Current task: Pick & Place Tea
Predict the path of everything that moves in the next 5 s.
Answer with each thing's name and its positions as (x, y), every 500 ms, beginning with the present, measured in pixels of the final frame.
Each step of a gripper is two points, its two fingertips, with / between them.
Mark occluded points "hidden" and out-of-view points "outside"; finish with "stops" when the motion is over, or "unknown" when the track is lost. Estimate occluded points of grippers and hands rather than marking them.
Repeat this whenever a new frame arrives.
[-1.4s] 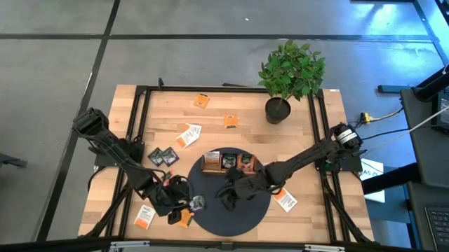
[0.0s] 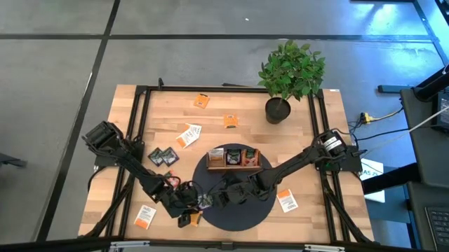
dark tea packet: (205, 202) (205, 201) (205, 201) (206, 200) (206, 200) (209, 191) (224, 170) (232, 159) stops
robot's left gripper: (198, 207)/(199, 212) (198, 207)/(199, 212) (199, 207)/(199, 212) (201, 205)/(201, 210) (200, 205)/(201, 210) (200, 209)/(200, 214) (205, 195)/(204, 201) (210, 181)/(211, 187) (213, 174)/(214, 179) stops
robot's right gripper: (212, 196)/(215, 194) (211, 198)/(216, 194) (209, 196)/(216, 192) (208, 203)/(214, 200) (210, 203)/(212, 202) (211, 201)/(212, 201) (241, 167)/(241, 167) (246, 159)/(246, 159) (244, 157)/(244, 157) (240, 159)/(240, 159) (238, 158)/(238, 158)

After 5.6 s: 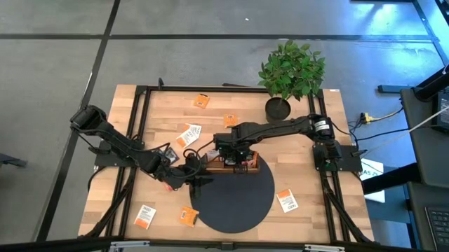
orange tea packet: (189, 217) (189, 217) (189, 217) (189, 217) (189, 217) (189, 217) (191, 218) (191, 217) (194, 214) (203, 210) (208, 207)
robot's left gripper: (212, 174)/(214, 180) (213, 174)/(214, 180) (209, 185)/(209, 191) (188, 206)/(188, 211) (185, 209)/(185, 215) (186, 207)/(186, 213) (188, 209)/(187, 211) (186, 212)/(186, 212) (186, 211)/(186, 211) (197, 210)/(197, 210) (205, 202)/(205, 202)
robot's right gripper: (238, 160)/(238, 159) (238, 161)/(239, 157) (229, 155)/(231, 150) (211, 178)/(211, 172) (205, 188)/(206, 183) (206, 191)/(207, 186) (206, 191)/(207, 185) (206, 190)/(207, 185) (223, 188)/(223, 182) (224, 200)/(222, 194) (224, 204)/(222, 198)

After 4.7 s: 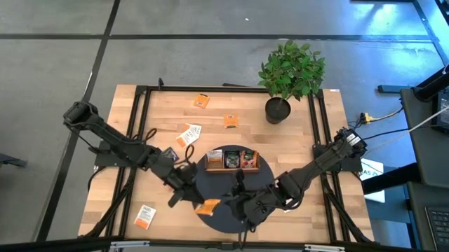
orange tea packet: (208, 207) (208, 207) (209, 206) (209, 206) (209, 205) (208, 205) (222, 190) (236, 173) (243, 163) stops
robot's left gripper: (204, 203)/(204, 203) (204, 202)/(204, 202) (206, 200)/(206, 200) (206, 200)/(206, 200) (206, 200)/(206, 200) (207, 200)/(207, 200) (211, 189)/(210, 190) (212, 182)/(212, 183) (214, 178)/(214, 179) stops
robot's right gripper: (224, 202)/(222, 196) (222, 205)/(220, 198) (219, 209)/(217, 203) (219, 213)/(217, 206) (218, 211)/(216, 205) (217, 207)/(217, 207) (219, 206)/(219, 206) (244, 172)/(244, 172) (252, 158)/(252, 157) stops

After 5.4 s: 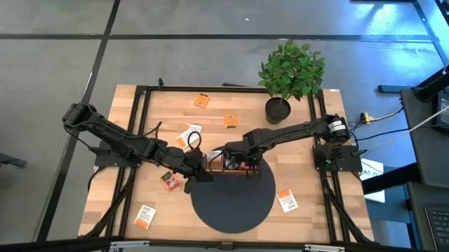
robot's right gripper: (251, 162)/(251, 162) (252, 164)/(252, 163) (252, 165)/(252, 162) (250, 162)/(251, 155) (260, 177)/(263, 169) (282, 204)/(288, 198) (295, 211)/(302, 208) (286, 207)/(292, 204) (288, 207)/(293, 205) (293, 208)/(298, 206) (295, 215)/(300, 213)

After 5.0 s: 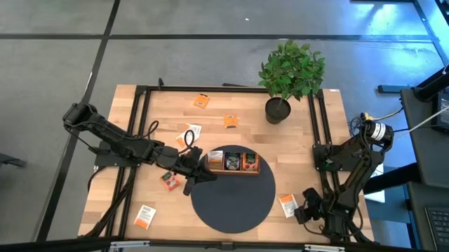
white and orange tea packet: (289, 205) (287, 205) (285, 206) (285, 206) (285, 206) (285, 204) (285, 205) (278, 207) (266, 206) (251, 194) (236, 182)
robot's right gripper: (295, 215)/(300, 213) (291, 213)/(296, 211) (296, 207)/(302, 205) (292, 208)/(297, 207) (290, 206)/(295, 205) (285, 200)/(290, 199) (287, 202)/(291, 201) (288, 208)/(288, 208) (264, 198)/(264, 198) (242, 175)/(242, 175) (235, 168)/(235, 168)

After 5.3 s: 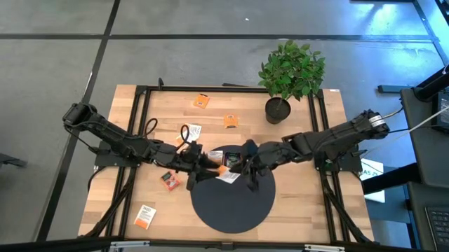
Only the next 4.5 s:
white and orange tea packet: (227, 174) (226, 173) (222, 168) (215, 159) (209, 154) (205, 150) (204, 149) (205, 147) (211, 146) (217, 151)
robot's left gripper: (220, 167)/(220, 174) (220, 171)/(220, 172) (219, 172)/(219, 173) (207, 153)/(207, 154) (203, 154)/(203, 154) (199, 150)/(199, 150) (199, 149)/(199, 150) (200, 146)/(200, 147) (193, 154)/(193, 162) (189, 164)/(188, 170)
robot's right gripper: (230, 171)/(230, 171) (227, 170)/(228, 170) (227, 168)/(227, 163) (228, 157)/(228, 149) (220, 157)/(220, 149) (217, 158)/(216, 149) (213, 154)/(213, 152) (212, 153)/(212, 152) (219, 152)/(219, 152) (225, 157)/(225, 157)

